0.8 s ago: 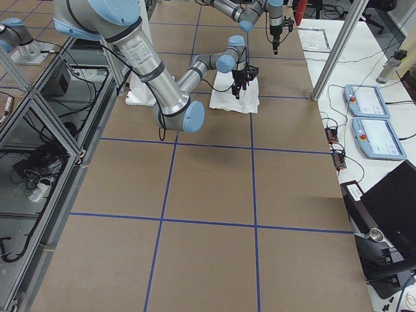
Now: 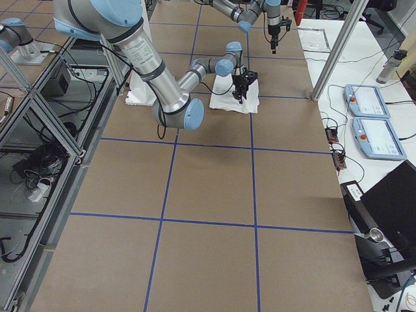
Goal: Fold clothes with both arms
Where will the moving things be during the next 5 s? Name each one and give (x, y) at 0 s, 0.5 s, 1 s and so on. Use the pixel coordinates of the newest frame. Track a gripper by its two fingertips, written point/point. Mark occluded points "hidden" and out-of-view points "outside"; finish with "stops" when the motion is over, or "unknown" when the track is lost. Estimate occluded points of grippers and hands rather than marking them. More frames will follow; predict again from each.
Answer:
folded white cloth: (235, 92) (236, 93) (240, 96) stops
robot's left gripper: (276, 47)/(274, 54) (276, 47)/(274, 55) (275, 48)/(272, 55) (274, 48)/(272, 55) (274, 48)/(272, 55) (274, 47)/(271, 55) (274, 47)/(272, 54) (274, 47)/(272, 54) (270, 43)/(267, 50) (273, 23)/(268, 30) (268, 8)/(263, 15)
robot's right gripper: (245, 100)/(241, 104) (248, 105)/(248, 105) (256, 109)/(256, 110) (261, 92)/(258, 99) (245, 81)/(243, 90) (244, 90)/(242, 98) (262, 95)/(261, 104) (272, 89)/(271, 99) (276, 89)/(277, 99) (281, 103)/(286, 116) (275, 140)/(283, 156)

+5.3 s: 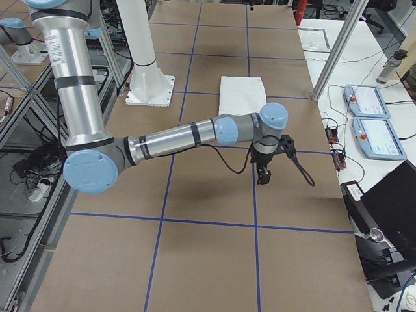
robot's left gripper: (257, 5)/(253, 11) (243, 3)/(241, 8) outside/(235, 1) outside stops
robot's right gripper: (254, 162)/(261, 181) (227, 186)/(229, 208) (216, 194)/(217, 217) (211, 196)/(211, 220) (210, 198)/(209, 221) stops

